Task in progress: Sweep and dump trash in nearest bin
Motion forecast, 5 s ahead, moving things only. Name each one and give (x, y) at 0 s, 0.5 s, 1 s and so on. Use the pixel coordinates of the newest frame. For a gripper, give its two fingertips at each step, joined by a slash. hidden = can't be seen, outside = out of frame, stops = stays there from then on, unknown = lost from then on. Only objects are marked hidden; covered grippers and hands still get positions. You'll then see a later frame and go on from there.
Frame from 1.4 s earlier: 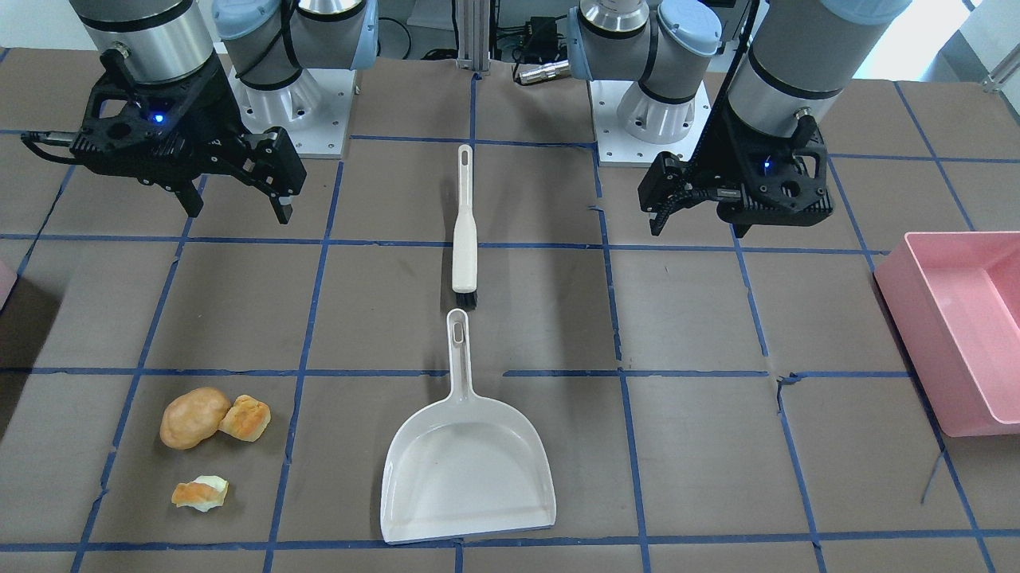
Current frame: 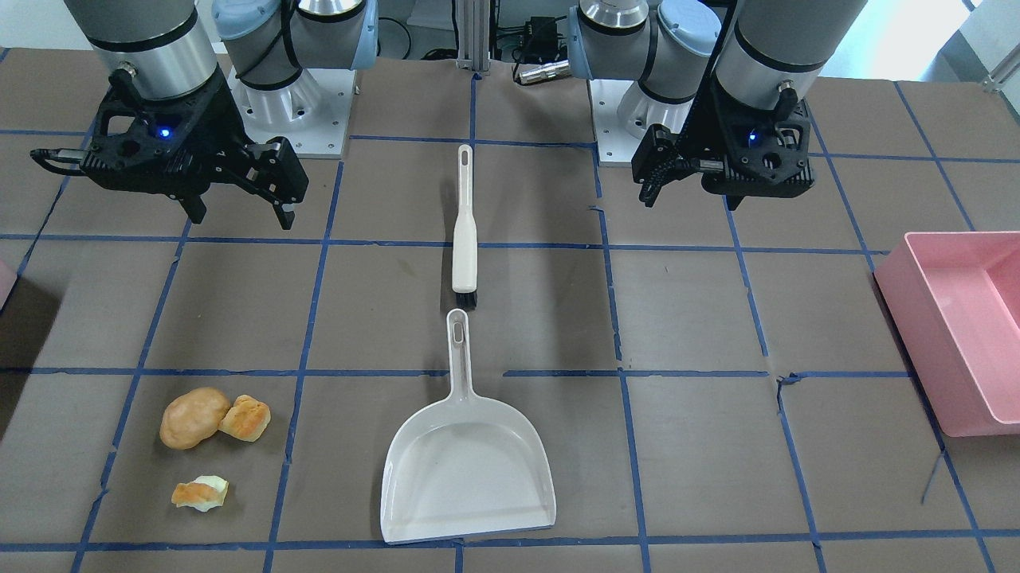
robot's left gripper: (722, 203)/(647, 201) (639, 183)/(568, 175) (563, 182)/(502, 172) (528, 168)/(473, 157) (508, 160)/(455, 150) (496, 172)/(446, 166) (482, 183)/(432, 181) (480, 173)/(431, 173) (486, 168)/(437, 167) (482, 170)/(444, 169) (471, 172)/(456, 171)

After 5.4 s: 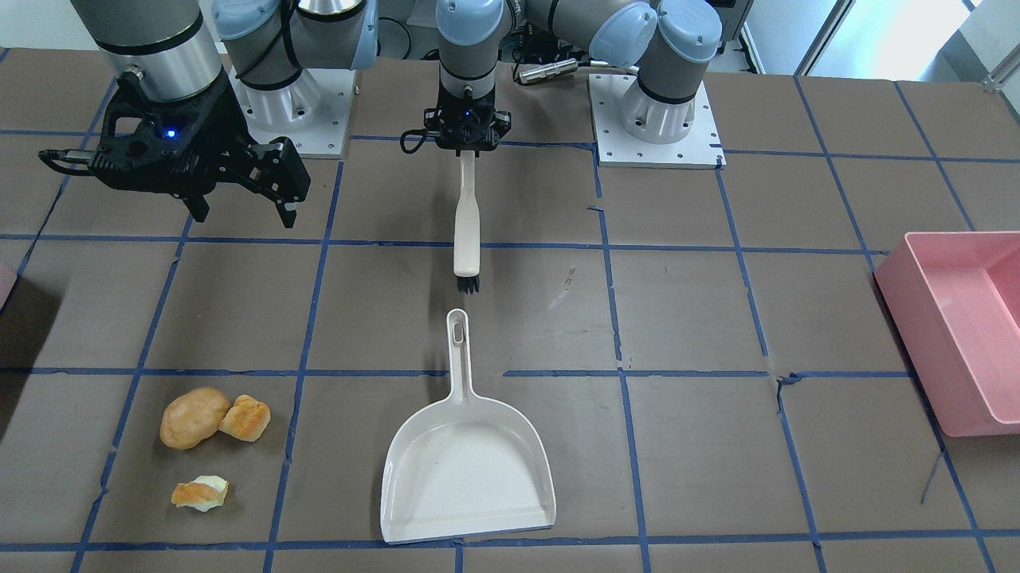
white hand brush with black bristles: (467, 215) (481, 188) (531, 202) (586, 223) (642, 244) (653, 242) (665, 240) (670, 240) (668, 243) (666, 246) (652, 260)
white plastic dustpan: (465, 454) (465, 454) (465, 454) (465, 454) (465, 454) (465, 454) (465, 454) (466, 454) (467, 454) (468, 455) (422, 451)
robot's left gripper: (475, 154)/(460, 154) (487, 123)/(471, 123) (500, 114)/(484, 114) (553, 131)/(535, 131) (633, 151)/(616, 152) (658, 148)/(640, 149) (666, 138)/(648, 138) (665, 137)/(647, 138) (664, 150)/(646, 150) stops
robot's right gripper: (288, 223)/(207, 217) (289, 223)/(208, 218) (305, 229)/(226, 225) (377, 251)/(302, 257) (454, 304)/(388, 310) (489, 343)/(430, 350) (491, 346)/(433, 353) (489, 346)/(429, 352) (482, 347)/(429, 353) (468, 353)/(447, 355) (456, 354)/(434, 357)

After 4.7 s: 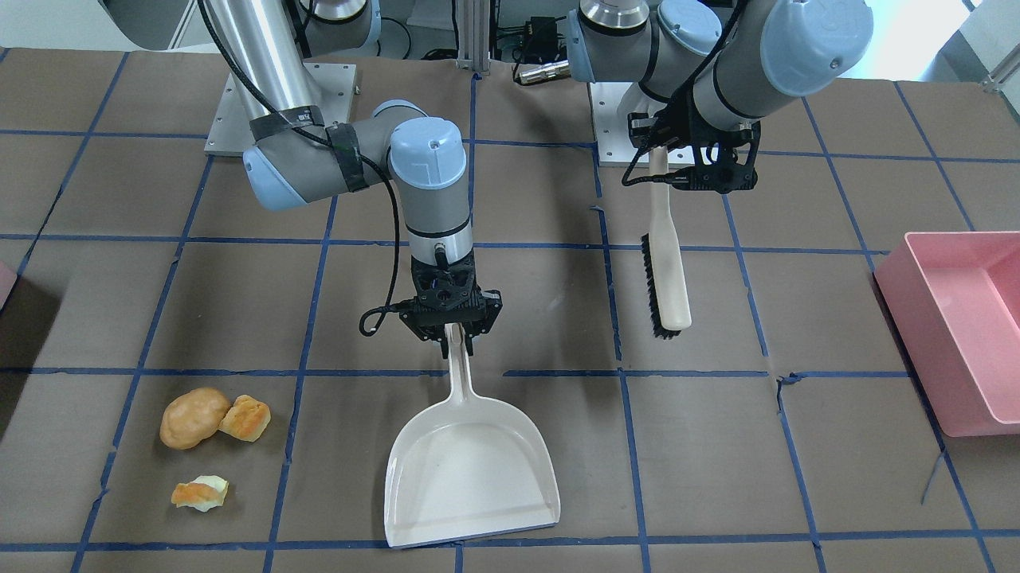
white hand brush with black bristles: (665, 247) (643, 270) (598, 303) (491, 361) (397, 404) (336, 408) (275, 413) (223, 403) (185, 385) (148, 367) (191, 351)
white plastic dustpan: (469, 455) (387, 449) (291, 439) (161, 421) (65, 411) (60, 422) (55, 433) (56, 439) (65, 438) (75, 437) (74, 434)
round brown bread roll: (194, 417) (194, 417) (194, 417) (194, 417) (192, 417) (185, 417) (178, 417) (156, 412) (135, 407) (114, 403) (97, 396)
square golden bread chunk: (245, 419) (245, 419) (245, 419) (245, 419) (243, 418) (234, 415) (225, 412) (203, 400) (182, 390) (162, 380) (147, 372)
pale bread scrap with orange crust: (199, 493) (199, 493) (199, 493) (199, 493) (199, 493) (198, 493) (197, 493) (176, 490) (159, 485) (141, 481) (119, 480)
robot's left gripper: (659, 148)/(641, 148) (657, 150)/(639, 149) (614, 202)/(596, 200) (519, 255)/(501, 253) (414, 305)/(395, 302) (337, 331)/(318, 328) (303, 336)/(286, 334) (273, 321)/(256, 318) (246, 309)/(230, 302) (228, 297)/(213, 288) (212, 279)/(197, 271)
robot's right gripper: (467, 353)/(446, 356) (420, 347)/(397, 352) (264, 325)/(239, 335) (77, 303)/(50, 318) outside outside outside outside outside outside outside

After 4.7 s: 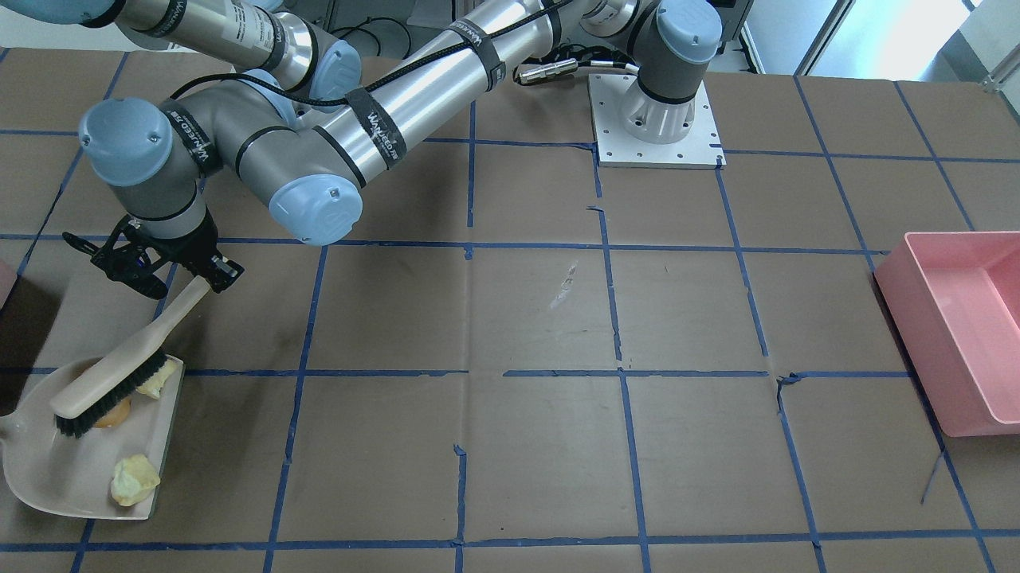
white hand brush with black bristles: (132, 360) (236, 345) (340, 330) (432, 311) (452, 273) (472, 235) (470, 229) stops
white plastic dustpan: (80, 436) (70, 432) (60, 427) (51, 423) hidden hidden hidden hidden hidden hidden hidden
round brown bread roll: (105, 401) (91, 393) (77, 384) (65, 377) hidden hidden hidden hidden hidden hidden hidden
square golden bread chunk: (153, 376) (142, 370) (131, 365) (121, 360) hidden hidden hidden hidden hidden hidden hidden
pale bread scrap with orange crust: (134, 479) (108, 480) (83, 481) (61, 482) hidden hidden hidden hidden hidden hidden hidden
robot's left gripper: (220, 290)/(205, 281) (218, 277)/(201, 269) (339, 258)/(318, 254) (441, 210)/(422, 211) (473, 178)/(456, 180) (479, 156)/(464, 156) (475, 156)/(459, 154) (480, 163)/(465, 161) (483, 160)/(469, 159) stops

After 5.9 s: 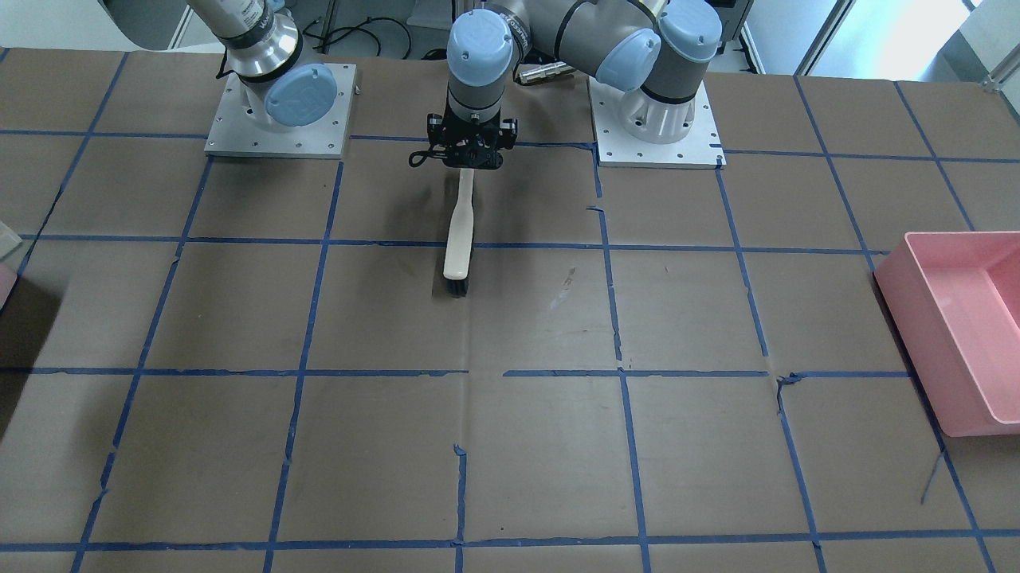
white plastic dustpan: (3, 242) (35, 292) (67, 342) (156, 385) (278, 408) (396, 427) (459, 442) (460, 445) (457, 452) stops
robot's left gripper: (488, 154)/(451, 152) (483, 149)/(432, 145) (501, 157)/(444, 150) (612, 190)/(547, 185) (755, 194)/(680, 199) (803, 198)/(724, 207) (801, 208)/(723, 217) (797, 206)/(719, 215) (795, 206)/(717, 214) (795, 204)/(717, 212) (787, 206)/(710, 213)
robot's right gripper: outside outside (39, 218)/(14, 229) (147, 254)/(122, 261) (272, 266)/(246, 271) (397, 314)/(373, 317) (453, 337)/(431, 340) (456, 340)/(435, 343) (456, 346)/(434, 348) (458, 349)/(436, 351) (463, 356)/(441, 358)

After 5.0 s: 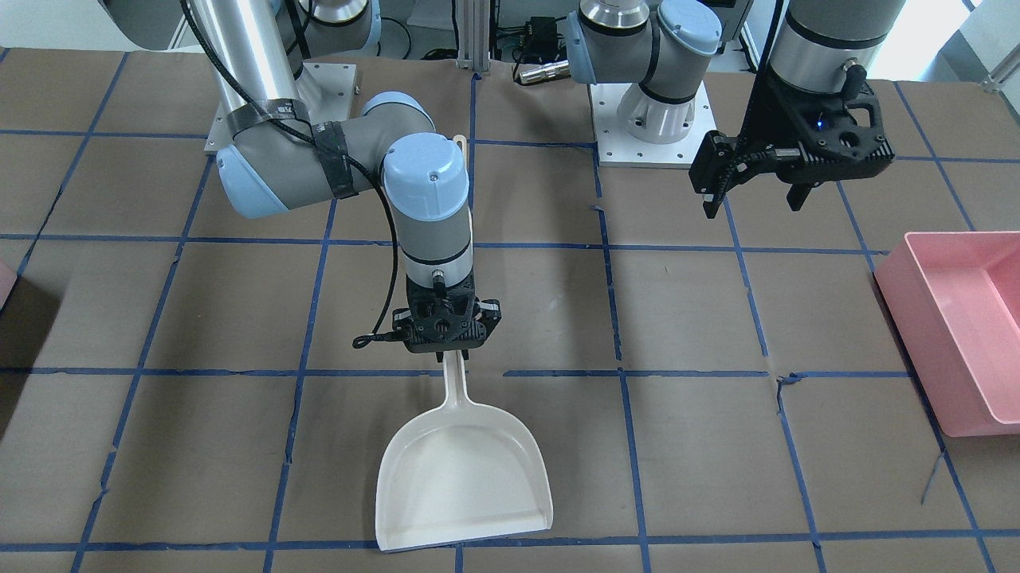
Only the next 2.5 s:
robot's right gripper: (463, 356)/(441, 358) (477, 353)/(426, 356) (460, 336)/(390, 338) (329, 238)/(248, 237) (299, 189)/(218, 187) (278, 192)/(194, 185)

